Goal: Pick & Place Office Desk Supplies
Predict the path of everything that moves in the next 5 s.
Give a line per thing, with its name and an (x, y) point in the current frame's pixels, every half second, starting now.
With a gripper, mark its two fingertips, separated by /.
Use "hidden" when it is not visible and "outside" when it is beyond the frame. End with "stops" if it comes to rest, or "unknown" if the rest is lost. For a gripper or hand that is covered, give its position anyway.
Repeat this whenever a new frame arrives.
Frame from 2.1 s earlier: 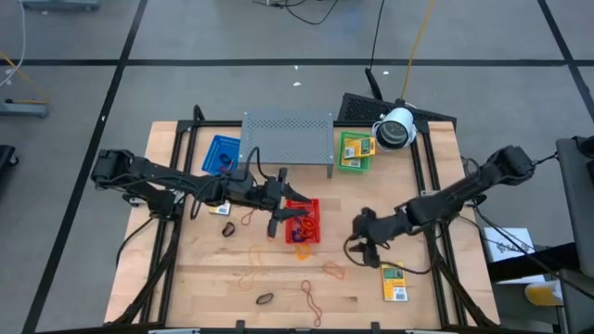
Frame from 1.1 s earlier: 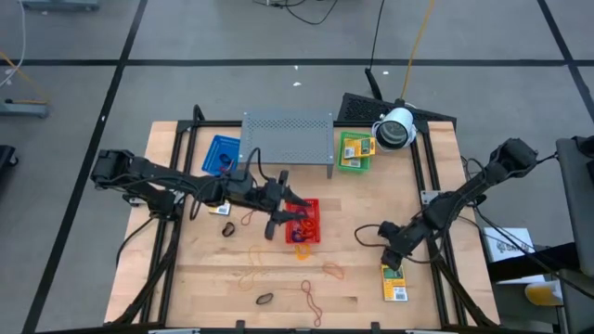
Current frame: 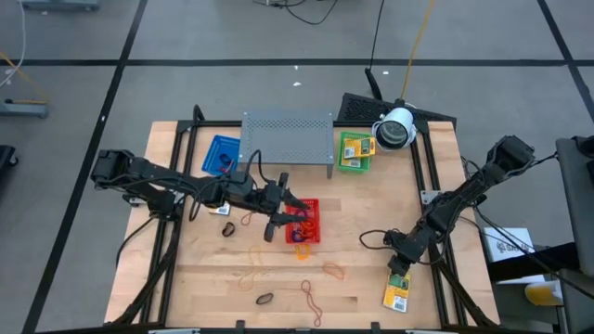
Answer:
yellow staple box with green label: (397, 291) (386, 285) (374, 278) hidden hidden (364, 143) (357, 151) (356, 152) stops
robot's left gripper: (310, 209)/(308, 219) (310, 207)/(308, 218) (309, 208)/(307, 218) (307, 211)/(305, 220) (306, 214)/(304, 223) (304, 224)/(302, 234) (303, 227)/(301, 237) (302, 227)/(300, 237) (302, 227)/(300, 237) (302, 242)/(298, 252) (289, 281)/(282, 292)
robot's right gripper: (395, 273)/(396, 272) (394, 279)/(394, 279) (379, 279)/(379, 279) (362, 232)/(362, 232) (366, 177)/(366, 177) (365, 135)/(365, 135) (360, 135)/(360, 135) (355, 148)/(355, 147) (349, 167)/(354, 156) (328, 252)/(326, 237) (333, 283)/(327, 267)

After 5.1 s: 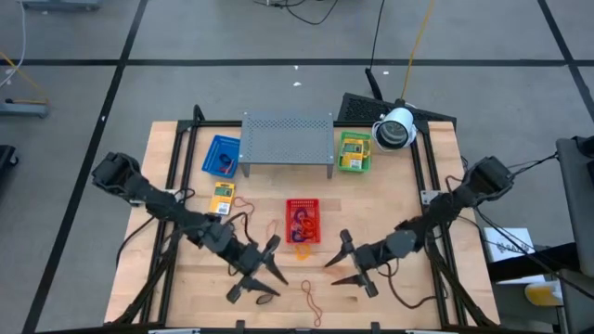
robot's left gripper: (287, 287)/(279, 298) (273, 307)/(263, 316) (287, 284)/(282, 293) (267, 253)/(270, 262) (269, 237)/(273, 245) (269, 229)/(274, 236) (267, 219)/(272, 226) (266, 224)/(271, 231) (271, 229)/(271, 231) (270, 226)/(270, 226) (268, 225)/(268, 226)
robot's right gripper: (331, 284)/(324, 268) (325, 275)/(318, 261) (327, 278)/(319, 264) (322, 269)/(317, 254) (319, 260)/(317, 245) (322, 267)/(320, 253) stops

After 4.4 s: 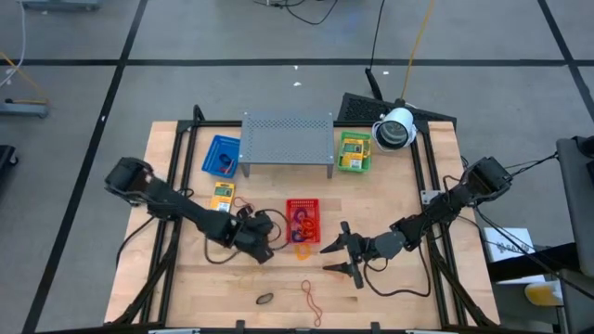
robot's left gripper: (270, 230)/(271, 230) (268, 222)/(269, 223) (259, 241)/(260, 243) (262, 237)/(270, 248) (265, 235)/(274, 245) (268, 231)/(273, 236) (263, 234)/(263, 234) (243, 195)/(243, 195) (214, 163)/(214, 163) (208, 152)/(209, 152) (208, 144)/(214, 147)

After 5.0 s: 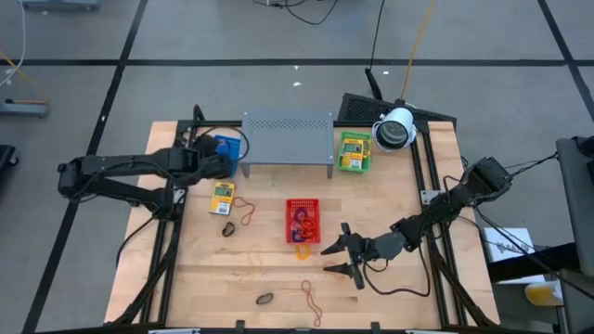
robot's left gripper: (208, 144)/(214, 147) (204, 142)/(216, 147) (217, 150)/(226, 156) (219, 148)/(226, 155) (208, 148)/(216, 154) (211, 157)/(219, 163) (222, 192)/(229, 200) (214, 212)/(219, 219) (215, 203)/(221, 207) (218, 202)/(218, 202) (222, 197)/(222, 197)

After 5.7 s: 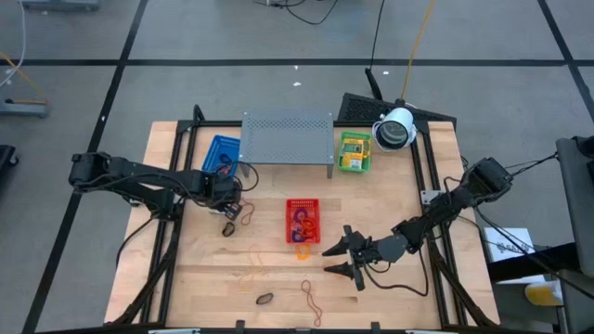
yellow staple box with green label: (222, 199) hidden hidden (239, 224) (242, 229) (248, 236) (254, 242) (250, 246) (242, 248) stops
red twisted rubber band: (245, 211) (247, 211) (251, 213) (260, 221) (262, 223) (266, 227) (270, 231) stops
black rubber band: (228, 229) (228, 232) (229, 237) (229, 249) (229, 253) (230, 253) (230, 254) (227, 257) (222, 263) stops
robot's left gripper: (224, 202)/(224, 202) (231, 210)/(231, 210) (237, 224)/(237, 224) (244, 239)/(244, 239) (251, 244)/(251, 244) (243, 224)/(243, 224) (251, 238)/(251, 238) (251, 238)/(251, 238) (253, 218)/(253, 219) (253, 216)/(253, 222) (249, 226)/(248, 235)
robot's right gripper: (324, 269)/(323, 256) (325, 269)/(323, 256) (321, 260)/(320, 247) (318, 255)/(317, 242) (317, 254)/(317, 241) (318, 255)/(317, 242) (317, 252)/(316, 239) stops

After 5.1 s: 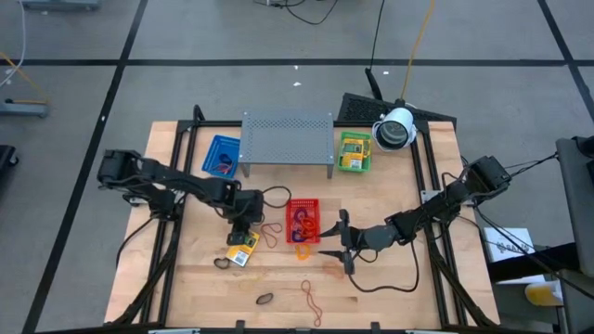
yellow staple box with green label: (242, 248) (252, 248) (256, 236) (266, 227) (292, 236) (306, 238) (313, 237) (315, 234) (318, 232) (333, 214) (351, 189)
robot's left gripper: (249, 227)/(248, 235) (249, 231)/(249, 232) (256, 231)/(256, 231) (263, 224)/(263, 224) (287, 232)/(287, 232) (298, 235)/(298, 235) (304, 233)/(304, 233) (306, 232)/(306, 232) (310, 229)/(309, 230) (313, 220)/(310, 230) (312, 222)/(310, 232)
robot's right gripper: (318, 251)/(318, 237) (318, 251)/(318, 237) (318, 251)/(317, 237) (320, 244)/(318, 230) (323, 247)/(320, 233) (322, 243)/(319, 228) (320, 238)/(318, 223) (320, 237)/(318, 223) (319, 233)/(319, 231) (331, 222)/(331, 221) (359, 175)/(360, 174)

